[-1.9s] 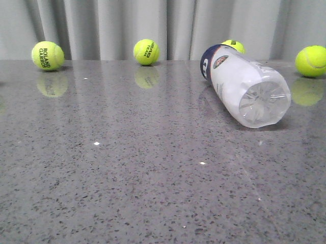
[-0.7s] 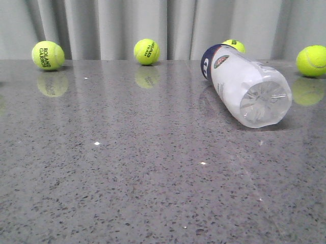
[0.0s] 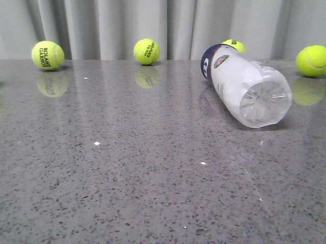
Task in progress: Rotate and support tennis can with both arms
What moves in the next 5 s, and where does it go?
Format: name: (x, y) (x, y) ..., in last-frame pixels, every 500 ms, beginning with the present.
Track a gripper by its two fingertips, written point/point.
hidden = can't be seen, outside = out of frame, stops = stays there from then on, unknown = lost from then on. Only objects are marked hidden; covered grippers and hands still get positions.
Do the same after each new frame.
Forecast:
white and blue tennis can: (243, 85) (243, 85) (243, 85) (243, 85) (245, 85) (247, 85) (243, 78) (214, 39) (169, 32) (158, 63) (157, 78)
robot's right gripper: outside outside outside (273, 43)/(316, 52) (243, 91)/(282, 98) (236, 112)/(273, 119) (238, 112)/(271, 118) (211, 64)/(233, 63) (178, 73)/(177, 57) (172, 107)/(170, 90) (169, 123)/(167, 103)

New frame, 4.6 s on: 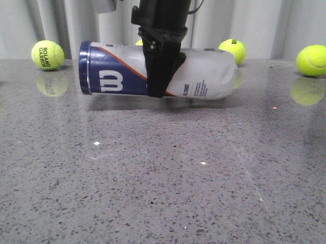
white and blue tennis can: (157, 71) (157, 80) stops
robot's right gripper: (171, 116)/(169, 98) (168, 124)/(166, 103) (167, 116)/(166, 96) (169, 58)/(180, 45) (213, 3)/(248, 2) outside outside outside outside stops

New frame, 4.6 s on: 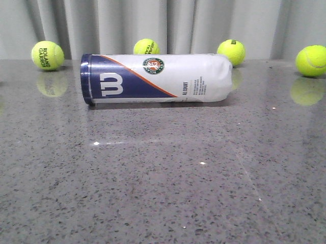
white and blue tennis can: (156, 78) (156, 78) (156, 78) (156, 78) (156, 78) (156, 78) (159, 77) (161, 68) (163, 50) (145, 24) (122, 14)
robot's left gripper: outside outside outside (24, 40)/(52, 12) (85, 71)/(109, 47) (122, 90)/(142, 64) (137, 89)/(156, 63) (148, 74)/(153, 66) (154, 59)/(156, 55) outside outside

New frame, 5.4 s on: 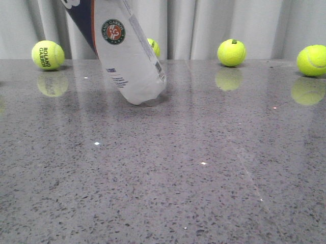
white and blue tennis can: (113, 33) (111, 33) (128, 29) (141, 28) (150, 27) stops

